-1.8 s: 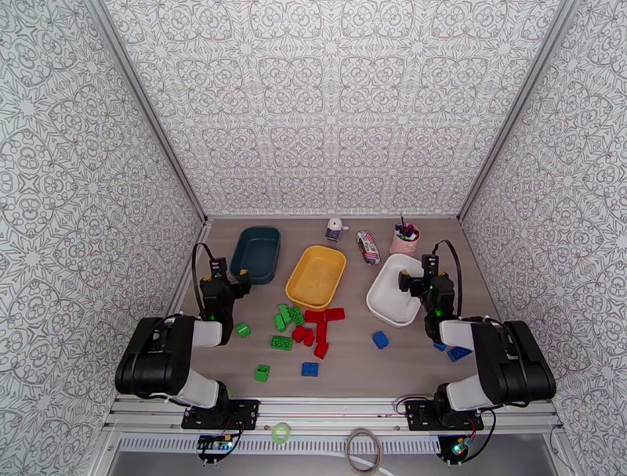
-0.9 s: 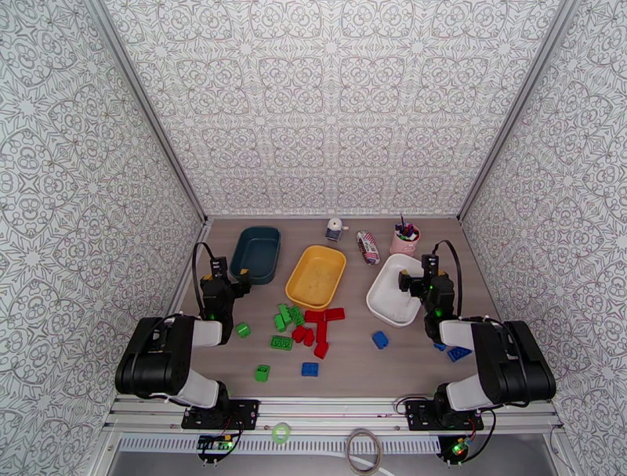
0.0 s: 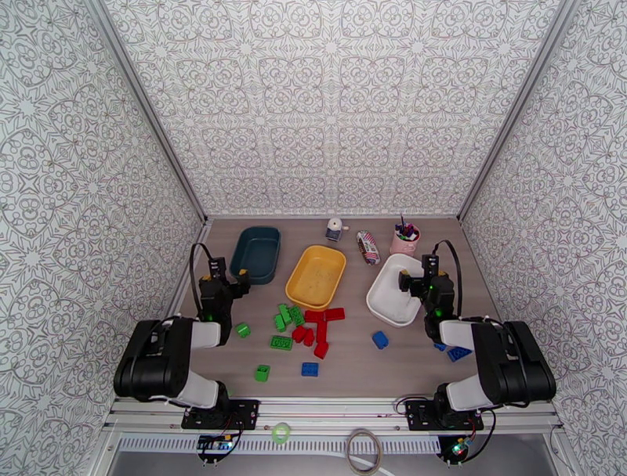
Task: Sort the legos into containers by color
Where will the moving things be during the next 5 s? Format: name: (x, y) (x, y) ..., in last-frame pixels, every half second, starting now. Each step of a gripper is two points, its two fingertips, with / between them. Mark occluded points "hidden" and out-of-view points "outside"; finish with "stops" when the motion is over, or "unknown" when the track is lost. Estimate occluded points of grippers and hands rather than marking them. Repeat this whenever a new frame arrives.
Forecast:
blue lego brick: (380, 340) (380, 340) (380, 340) (380, 340) (380, 340) (380, 340) (372, 334) (370, 319) (383, 297) (397, 275) (388, 294)
left gripper: (206, 278)/(243, 271) (188, 259)/(229, 249) (217, 270)/(252, 259) (245, 282)/(275, 268) (267, 292)/(291, 275) (263, 292)/(285, 273) (267, 290)/(290, 273) (280, 286)/(303, 270) (300, 277)/(322, 263) (320, 269)/(342, 256) (312, 270)/(333, 254)
right gripper: (404, 272)/(442, 272) (431, 248)/(479, 259) (410, 278)/(451, 285) (389, 308)/(422, 312) (372, 334)/(398, 335) (371, 339)/(390, 339) (364, 332)/(379, 332) (363, 316)/(378, 317) (376, 294)/(391, 296) (390, 271)/(404, 275) (379, 281)/(400, 286)

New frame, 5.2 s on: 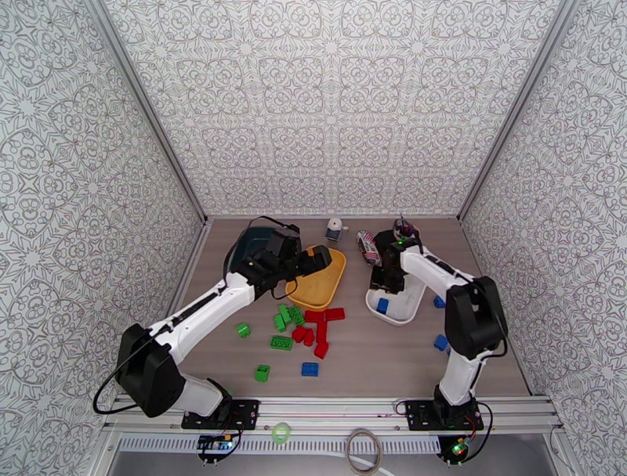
blue lego brick: (382, 306) (364, 308) stops
small blue lego brick: hidden hidden hidden (406, 275) (406, 275) (406, 275) (406, 275) (406, 274) (409, 275) (392, 273) (381, 284)
white container: (397, 289) (378, 291) stops
left gripper: (306, 270)/(327, 255) (298, 274)/(320, 258) (313, 265)/(334, 252) (328, 257)/(348, 246) (326, 258)/(345, 247) (319, 255)/(337, 245) (316, 255)/(334, 244) (315, 255)/(334, 244) (312, 253)/(331, 242) (317, 257)/(336, 247) (324, 269)/(342, 259)
right gripper: (373, 287)/(396, 291) (356, 301)/(378, 303) (383, 283)/(405, 292) (410, 264)/(431, 282) (408, 272)/(426, 290) (403, 265)/(417, 284) (400, 263)/(413, 282) (403, 267)/(409, 281) (406, 268)/(414, 281) (387, 268)/(398, 277) (372, 274)/(392, 285)

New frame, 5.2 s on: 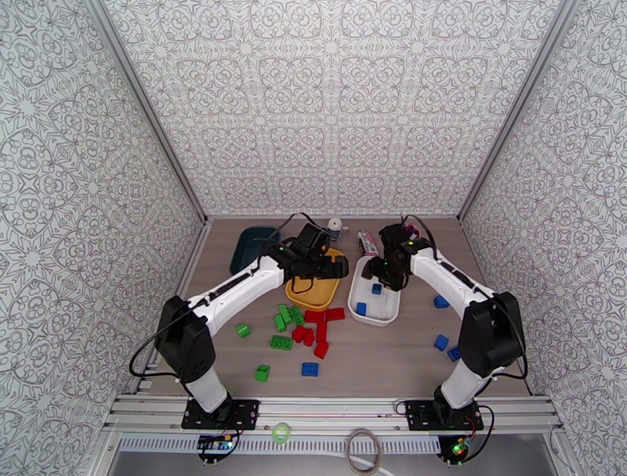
blue lego brick: (442, 302) (442, 302) (442, 302) (442, 302) (438, 298) (434, 295) (418, 280) (380, 277) (368, 300) stops
left gripper: (326, 274)/(345, 264) (358, 274)/(376, 269) (360, 272)/(377, 267) (354, 269)/(371, 263) (346, 269)/(364, 262) (338, 268)/(357, 262) (331, 266)/(350, 257) (327, 271)/(346, 262) (338, 279)/(357, 271) (333, 288)/(353, 279) (351, 292)/(370, 287)
right gripper: (366, 276)/(390, 288) (422, 280)/(443, 305) (433, 283)/(452, 309) (433, 286)/(451, 309) (432, 287)/(445, 305) (430, 289)/(440, 300) (414, 274)/(425, 283) (375, 272)/(387, 278) (372, 277)/(396, 288) (392, 286)/(418, 303) (413, 303)/(435, 323)

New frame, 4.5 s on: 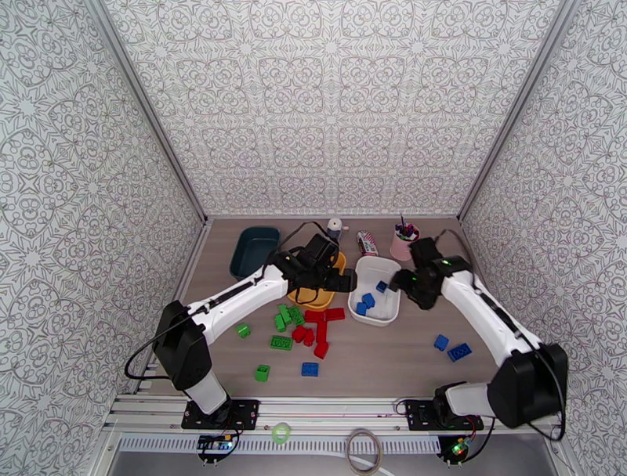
long blue lego brick: (459, 352) (459, 352) (459, 352) (458, 352) (452, 337) (446, 323) (433, 313) (410, 308) (386, 303) (377, 302) (377, 302)
blue lego brick: (441, 343) (441, 343) (441, 343) (441, 343) (436, 339) (431, 335) stops
left gripper: (333, 288)/(353, 279) (351, 292)/(370, 287) (368, 295)/(387, 295) (386, 299)/(405, 303) (371, 291)/(389, 291) (355, 283)/(374, 279) (342, 280)/(361, 273) (331, 286)/(351, 276) (321, 291)/(341, 280) (322, 295)/(343, 285) (330, 300)/(352, 291)
right gripper: (392, 286)/(418, 303) (413, 303)/(435, 323) (434, 321)/(452, 342) (456, 338)/(468, 362) (450, 325)/(462, 345) (445, 313)/(455, 328) (434, 301)/(446, 314) (414, 290)/(431, 303) (394, 280)/(416, 292) (399, 291)/(423, 306) (420, 318)/(447, 336)

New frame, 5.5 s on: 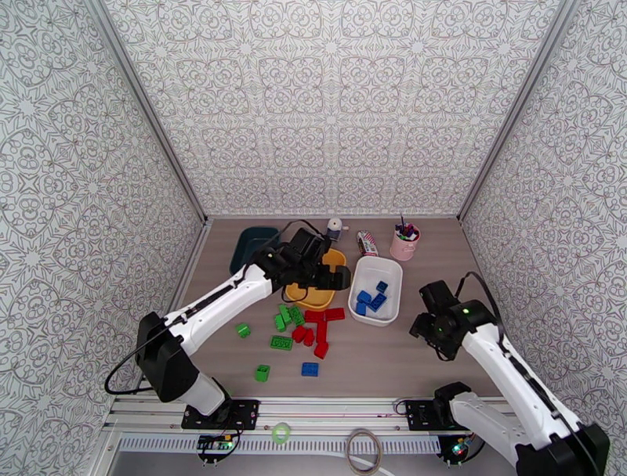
blue lego brick: hidden hidden (428, 333) (429, 334) (427, 333) (422, 332) (412, 325) (394, 309) (376, 305) hidden hidden
left gripper: (325, 287)/(347, 276) (317, 290)/(338, 278) (309, 292)/(330, 279) (305, 288)/(326, 275) (305, 288)/(327, 275) (304, 288)/(325, 275) (298, 291)/(319, 277) (285, 298)/(307, 284) (266, 306)/(293, 288) (251, 307)/(280, 284) (244, 307)/(270, 280)
right gripper: (413, 332)/(438, 349) (415, 329)/(439, 348) (417, 327)/(441, 346) (417, 324)/(443, 343) (413, 321)/(437, 338) (413, 323)/(432, 336) (406, 316)/(423, 327) (386, 299)/(407, 309) (367, 285)/(391, 294) (330, 319)/(352, 318) (298, 359)/(315, 347)

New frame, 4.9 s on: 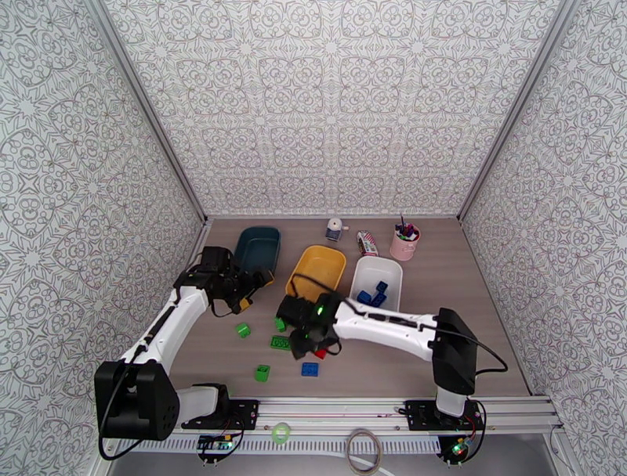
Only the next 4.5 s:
blue lego brick: (310, 369) hidden hidden hidden hidden hidden hidden hidden (375, 302) (378, 306)
left gripper: (245, 307)/(271, 280) (240, 308)/(265, 279) (240, 311)/(265, 282) (241, 312)/(265, 283) (241, 312)/(265, 283) (252, 306)/(278, 279) (273, 294)/(299, 272) (297, 285)/(321, 271) (295, 291)/(318, 280) (286, 294)/(308, 282)
right gripper: (297, 354)/(315, 344) (302, 383)/(312, 360) (308, 385)/(315, 361) (304, 367)/(311, 350) (302, 363)/(308, 349) (311, 360)/(317, 347) (330, 348)/(337, 337) (362, 308)/(375, 308) (368, 295)/(383, 300) (363, 291)/(386, 298)

